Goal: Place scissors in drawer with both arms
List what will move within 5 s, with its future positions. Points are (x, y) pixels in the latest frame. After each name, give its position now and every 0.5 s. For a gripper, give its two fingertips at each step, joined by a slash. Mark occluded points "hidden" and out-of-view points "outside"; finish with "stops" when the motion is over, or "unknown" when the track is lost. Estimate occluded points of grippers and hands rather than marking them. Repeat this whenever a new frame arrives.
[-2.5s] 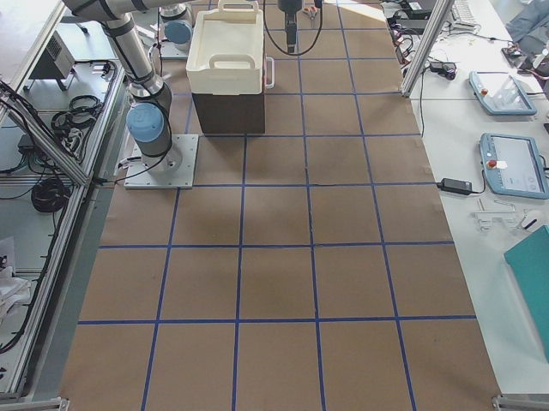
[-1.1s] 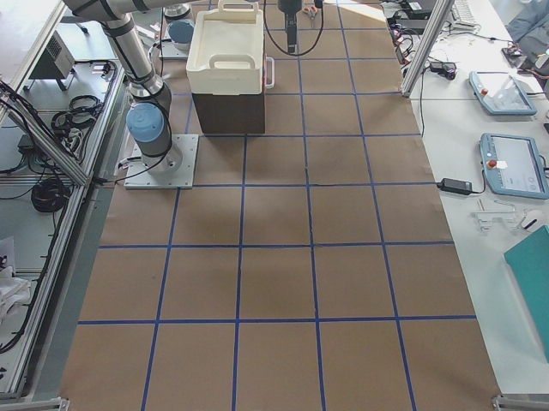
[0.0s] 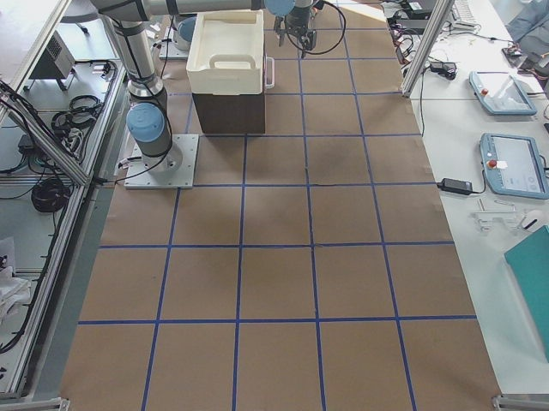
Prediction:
robot's left gripper: outside outside outside (317, 7)/(301, 6) (319, 14)/(303, 13) (318, 17)/(304, 16) (318, 18)/(304, 18) (318, 19)/(307, 19) (316, 20)/(310, 19) (318, 16)/(312, 16) (321, 8)/(315, 7)
robot's right gripper: (282, 47)/(302, 58) (277, 59)/(299, 66) (277, 63)/(298, 68) (276, 67)/(295, 71) (274, 71)/(291, 75) (273, 71)/(292, 76) (273, 64)/(292, 72) (269, 66)/(287, 75) (268, 69)/(286, 78) (266, 71)/(284, 80) (265, 73)/(283, 82)

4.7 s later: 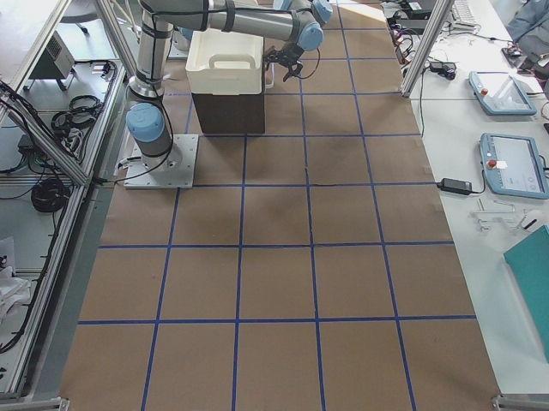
wooden drawer with white handle: (245, 77) (245, 77) (245, 77) (247, 77) (254, 77) (263, 78) (272, 78) (279, 78) (286, 79) stops
robot's right gripper: (265, 72)/(283, 81) (266, 73)/(285, 81) (269, 75)/(287, 83) (270, 77)/(286, 83) (276, 75)/(289, 80) (288, 77)/(301, 81) (298, 79)/(311, 83) (306, 79)/(320, 82) (311, 79)/(325, 82) (313, 79)/(329, 81) (315, 78)/(334, 81)

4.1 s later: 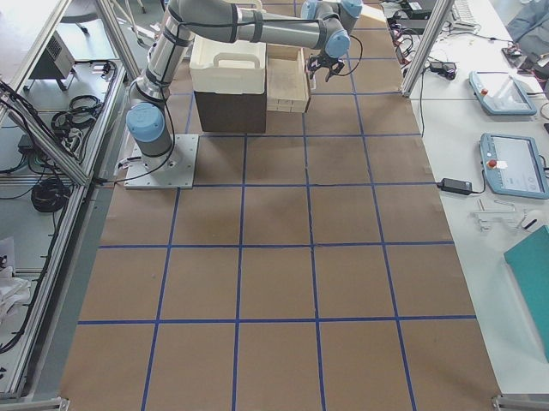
orange-handled scissors: hidden hidden hidden hidden hidden hidden (312, 15) (303, 27) (293, 40) (286, 52) (286, 59)
robot's left gripper: (318, 8)/(311, 7) (318, 8)/(311, 8) (318, 9)/(311, 8) (318, 9)/(311, 8) (321, 9)/(314, 9) (322, 14)/(315, 14) (318, 19)/(310, 19) (306, 39)/(297, 39) (294, 52)/(285, 52) (289, 59)/(281, 58) (289, 65)/(281, 63)
robot's right gripper: (312, 79)/(326, 82) (314, 79)/(331, 81) (316, 77)/(336, 80) (322, 63)/(344, 66) (318, 43)/(340, 53) (299, 38)/(317, 50) (283, 37)/(293, 52) stops

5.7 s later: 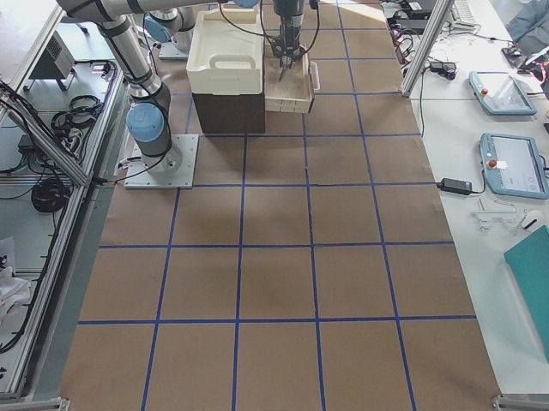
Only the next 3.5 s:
robot's left gripper: (290, 68)/(282, 67) (298, 60)/(277, 58) (303, 42)/(281, 45) (311, 15)/(293, 23) outside outside outside outside

